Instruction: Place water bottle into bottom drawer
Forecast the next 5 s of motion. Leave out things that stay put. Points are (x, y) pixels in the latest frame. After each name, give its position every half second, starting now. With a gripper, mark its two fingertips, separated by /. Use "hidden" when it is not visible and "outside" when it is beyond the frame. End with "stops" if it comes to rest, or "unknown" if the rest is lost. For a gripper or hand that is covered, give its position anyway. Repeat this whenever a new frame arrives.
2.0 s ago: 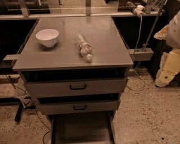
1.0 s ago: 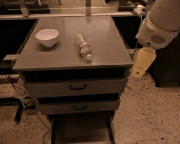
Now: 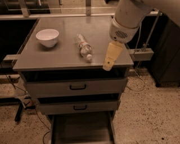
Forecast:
clear plastic water bottle: (84, 47) (84, 47) (84, 47) (84, 47) (84, 47) (84, 47) (84, 47) (84, 46) (84, 45) (85, 45) (91, 48)
robot gripper with yellow fingers: (107, 69)/(114, 32) (94, 61)/(102, 28) (90, 58)/(99, 26) (85, 56)/(96, 28) (79, 52)/(93, 29) (77, 51)/(96, 34) (77, 52)/(97, 38) (78, 52)/(93, 43) (80, 53)/(90, 46) (82, 52)/(90, 46) (88, 56)/(96, 49)

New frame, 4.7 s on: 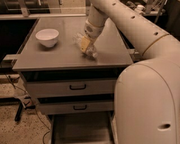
clear plastic water bottle: (85, 45) (93, 50) (102, 55) (105, 58) (107, 63) (108, 74) (107, 87) (104, 100) (99, 119) (98, 122) (92, 129)
robot gripper with yellow fingers: (83, 52)/(90, 46) (91, 58)/(98, 51) (99, 64)/(106, 56) (103, 67)/(110, 59) (104, 72)/(111, 64) (105, 84)/(112, 75) (103, 97)/(110, 87) (100, 109)/(107, 100) (95, 127)/(102, 119) (94, 130)/(101, 121) (87, 137)/(95, 129)

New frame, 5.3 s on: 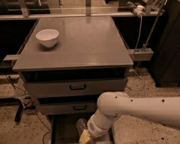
clear plastic water bottle: (87, 136) (87, 134) (85, 135) (84, 135) (84, 135) (82, 138) (80, 138) (79, 139) (78, 140) (76, 135) (77, 133)
robot gripper with yellow fingers: (81, 143)/(89, 136) (81, 142)/(89, 134) (80, 142)/(87, 134) (79, 142)/(86, 135) (78, 141)/(85, 135) (76, 142)/(83, 136) (75, 142)/(82, 137) (73, 142)/(81, 138) (73, 142)/(80, 138) (72, 138)/(78, 134) (73, 135)/(79, 132)

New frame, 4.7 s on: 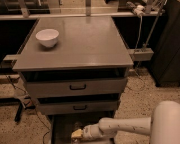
clear plastic water bottle: (76, 134) (78, 133) (79, 132) (80, 132) (82, 132) (83, 132) (84, 132) (84, 133) (84, 134) stops
robot gripper with yellow fingers: (72, 137)/(78, 133) (73, 135)/(79, 132) (75, 133)/(80, 131) (76, 133)/(81, 131) (77, 133)/(82, 131) (79, 133)/(83, 131) (80, 134)/(84, 132) (80, 134)/(85, 132) (80, 135)/(85, 133) stops

